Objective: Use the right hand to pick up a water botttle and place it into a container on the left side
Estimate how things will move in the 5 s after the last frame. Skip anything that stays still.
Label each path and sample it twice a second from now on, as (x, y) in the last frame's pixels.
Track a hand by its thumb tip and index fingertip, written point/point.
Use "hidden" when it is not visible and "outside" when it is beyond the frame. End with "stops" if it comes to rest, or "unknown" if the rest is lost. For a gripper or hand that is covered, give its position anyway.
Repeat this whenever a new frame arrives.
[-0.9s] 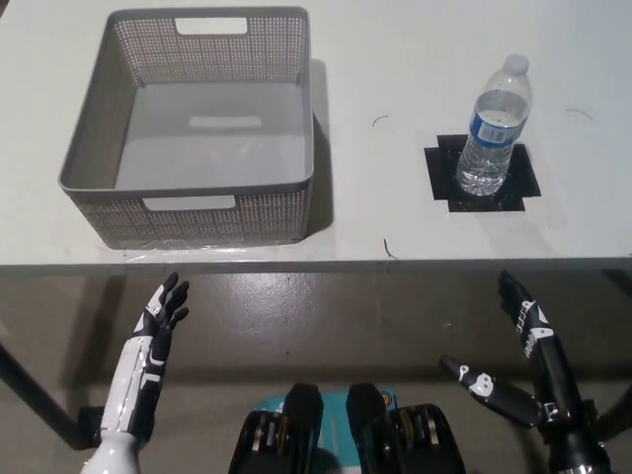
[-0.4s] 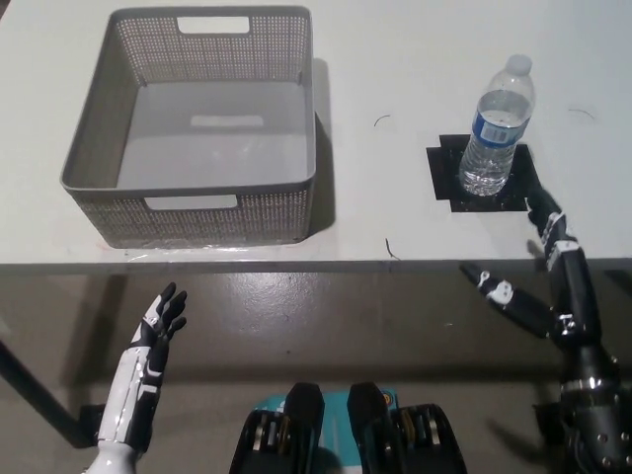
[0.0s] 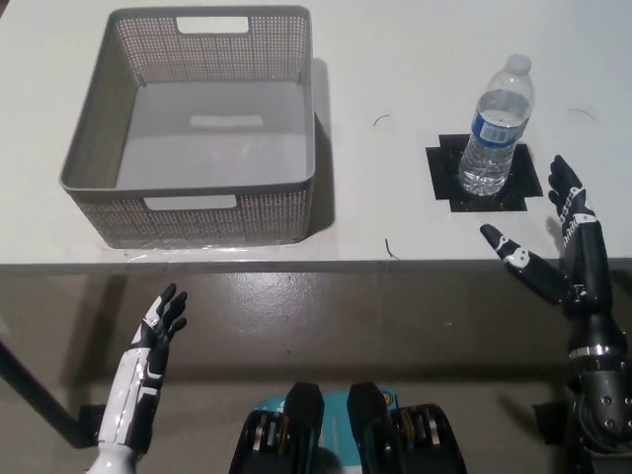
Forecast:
clear water bottle with blue label: (497, 129) (497, 129) (497, 129) (497, 129) (489, 122) (482, 117) (456, 42) (470, 9) (355, 0) (278, 5) (273, 30)
left robot hand: (163, 339)/(174, 284) (162, 343)/(174, 287) (163, 345)/(175, 288) (163, 347)/(177, 288) (163, 354)/(180, 293) (160, 380)/(177, 320) (154, 398)/(172, 340) (153, 415)/(172, 355) (164, 431)/(183, 373) (177, 433)/(195, 375) (189, 423)/(207, 363)
right robot hand: (482, 227)/(558, 156) (493, 207)/(564, 156) (490, 181)/(551, 139) (474, 165)/(526, 125) (458, 153)/(511, 124) (444, 112)/(500, 103) (434, 30)/(487, 26) (449, 0)/(505, 0) (340, 0)/(393, 0) (250, 0)/(311, 0) (244, 12)/(301, 0)

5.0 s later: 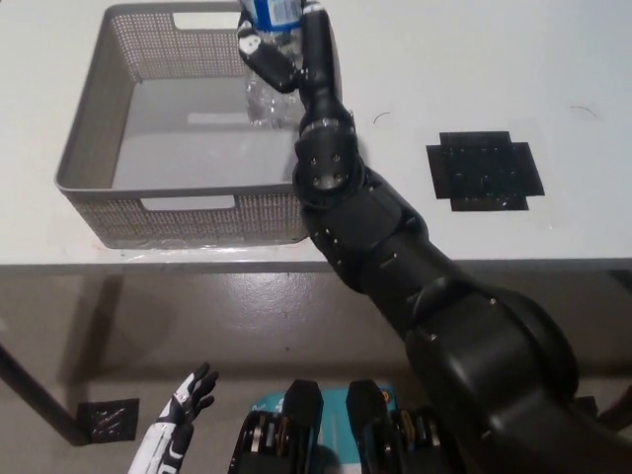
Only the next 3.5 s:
clear water bottle with blue label: (273, 30) (274, 74) (276, 113) (268, 108) stops
left robot hand: (189, 423)/(207, 363) (210, 409)/(229, 346) (234, 394)/(254, 333) (239, 393)/(257, 333) (236, 394)/(255, 335) (212, 385)/(230, 328) (170, 368)/(186, 316) (159, 365)/(176, 315)
right robot hand: (244, 12)/(301, 0) (247, 50)/(297, 26) (260, 66)/(305, 13) (274, 88)/(322, 22) (369, 151)/(423, 76) (448, 257)/(505, 177) (479, 369)/(535, 292) (476, 384)/(529, 310)

